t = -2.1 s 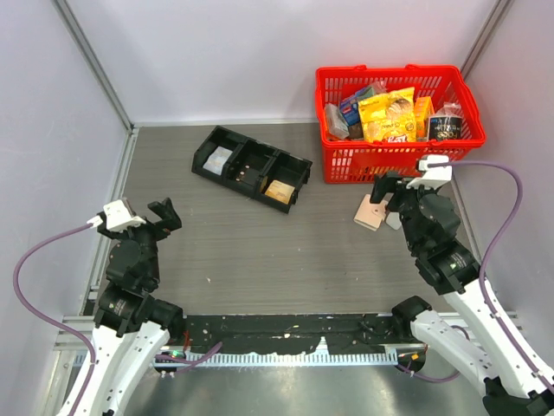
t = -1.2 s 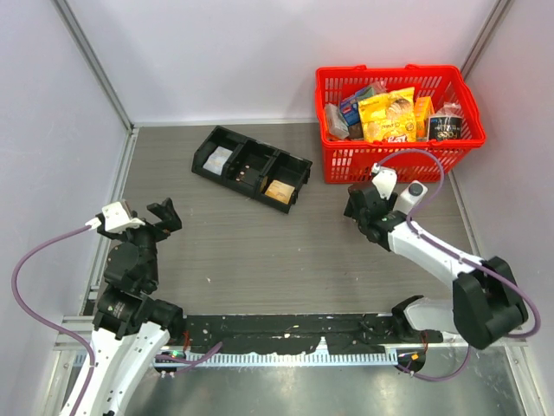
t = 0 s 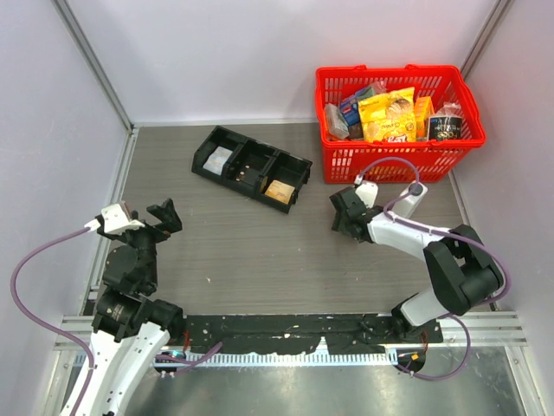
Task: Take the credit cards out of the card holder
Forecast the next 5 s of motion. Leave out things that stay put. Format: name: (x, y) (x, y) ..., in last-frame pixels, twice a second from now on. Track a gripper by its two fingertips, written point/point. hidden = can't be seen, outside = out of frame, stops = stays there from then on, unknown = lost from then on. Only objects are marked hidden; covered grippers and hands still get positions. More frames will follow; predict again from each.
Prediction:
beige card holder: (357, 226) (354, 229) (356, 229) (354, 229) (339, 230) (303, 235) (280, 236) (277, 232) (277, 232) (278, 231) (273, 231)
robot's left gripper: (137, 210)/(169, 198) (138, 209)/(170, 198) (138, 209)/(170, 198) (147, 207)/(179, 198) (204, 206)/(231, 204) (256, 237)/(278, 238) (263, 242)/(281, 240) (265, 233)/(278, 234) (271, 233)/(273, 234) (273, 231)/(274, 231) (267, 229)/(268, 229)
robot's right gripper: (341, 226)/(359, 231) (352, 220)/(369, 229) (364, 237)/(372, 247) (364, 236)/(366, 239) (351, 235)/(351, 235) (315, 234)/(315, 234) (293, 233)/(293, 233) (290, 228)/(290, 228) (290, 230)/(290, 230) (287, 224)/(297, 221) (274, 226)/(285, 221)

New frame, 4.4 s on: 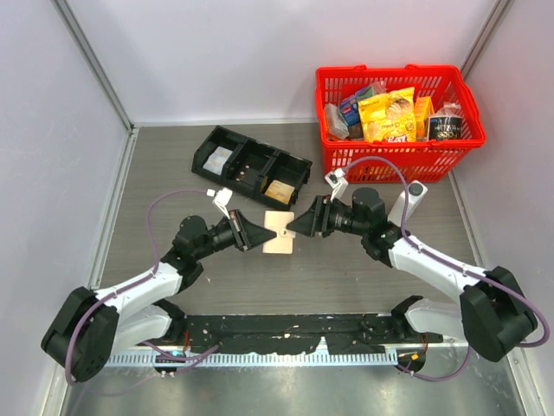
beige card holder: (279, 232) (274, 231) (269, 231) (268, 232) (270, 235) (271, 237) (271, 242) stops
robot's left gripper: (273, 232)/(275, 232) (267, 229)/(269, 229) (264, 230)/(266, 230) (261, 232)/(263, 232) (260, 228)/(262, 228) (267, 234)/(269, 234) (260, 244)/(270, 241) (222, 234)/(248, 230) (193, 235)/(223, 229) (195, 252)/(221, 243) (225, 261)/(245, 251)
robot's right gripper: (288, 226)/(297, 224) (275, 225)/(286, 220) (269, 229)/(278, 225) (273, 228)/(273, 228) (293, 230)/(293, 230) (311, 228)/(328, 227) (313, 228)/(339, 225) (303, 224)/(330, 214) (301, 226)/(327, 216) (274, 232)/(297, 223) (275, 237)/(293, 231)

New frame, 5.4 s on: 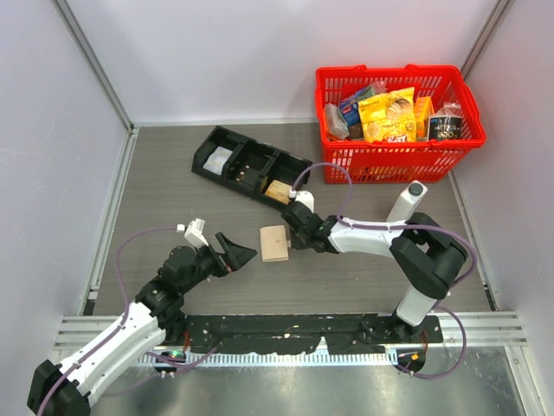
robot's left gripper: (238, 257)/(255, 250) (245, 245)/(271, 242) (258, 247)/(283, 253) (272, 246)/(292, 253) (271, 247)/(290, 253) (272, 242)/(285, 246) (245, 238)/(254, 239) (244, 248)/(246, 249) (249, 251)/(250, 251) stops
robot's right gripper: (294, 241)/(296, 240) (297, 242)/(298, 242) (296, 242)/(297, 242) (298, 243)/(299, 243) (297, 243)/(298, 243) (296, 243)/(297, 243) (296, 243)/(297, 243) (290, 237)/(298, 238) (289, 228)/(293, 229) (286, 239)/(288, 239) (257, 236)/(259, 236)

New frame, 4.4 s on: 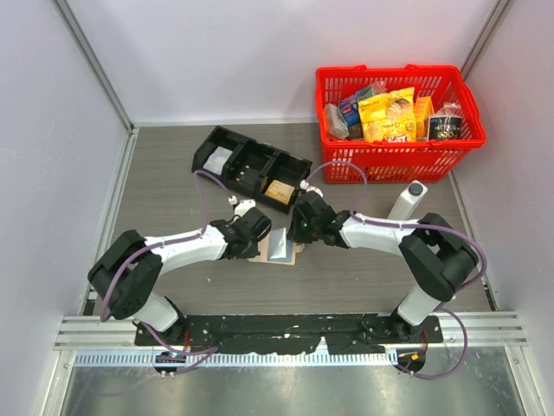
robot's left gripper: (249, 252)/(250, 251) (248, 253)/(254, 252) (240, 241)/(251, 239) (257, 243)/(265, 242) (259, 251)/(265, 251) (257, 254)/(259, 254) (257, 254)/(259, 254) (255, 255)/(257, 255) (249, 239)/(254, 238) (259, 249)/(263, 248) (258, 253)/(261, 252)
robot's right gripper: (288, 237)/(289, 238) (259, 237)/(260, 236) (258, 243)/(259, 243) (262, 228)/(271, 228) (290, 235)/(299, 235) (290, 240)/(300, 240) (287, 242)/(295, 242) (267, 241)/(274, 241) (257, 245)/(267, 245) (283, 234)/(297, 233) (286, 242)/(300, 242)

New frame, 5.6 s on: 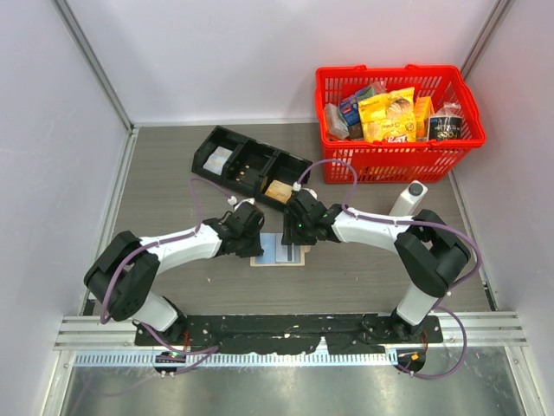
beige card holder: (278, 250) (277, 249) (275, 249) (275, 249) (274, 249) (268, 251) (261, 256) stops
pale credit card: (286, 248) (285, 247) (284, 247) (285, 247) (283, 247) (273, 248) (260, 251) (248, 259) stops
robot's left gripper: (258, 253)/(261, 252) (258, 253)/(261, 252) (258, 253)/(261, 252) (257, 253)/(260, 252) (257, 253)/(260, 252) (257, 253)/(260, 253) (252, 251)/(254, 251) (232, 246)/(235, 244) (240, 252)/(243, 250) (244, 251)/(246, 250) (239, 256)/(240, 255)
robot's right gripper: (283, 243)/(295, 243) (280, 243)/(291, 243) (271, 240)/(283, 240) (280, 240)/(293, 240) (280, 240)/(293, 240) (270, 240)/(280, 241) (255, 240)/(263, 240) (233, 248)/(242, 247) (257, 242)/(267, 242) (253, 245)/(260, 245) (253, 247)/(259, 247)

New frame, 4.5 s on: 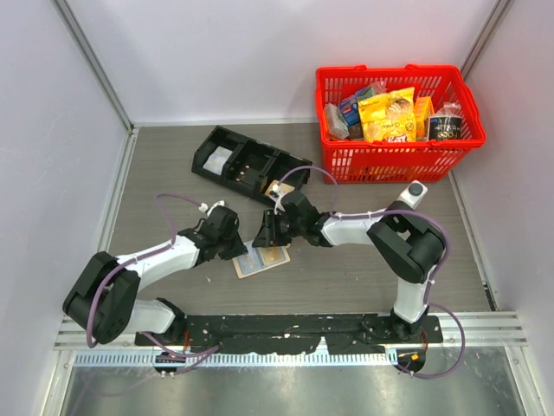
pale credit card: (249, 259) (249, 258) (249, 257) (250, 257) (252, 257) (252, 257) (252, 256) (254, 255) (256, 253) stops

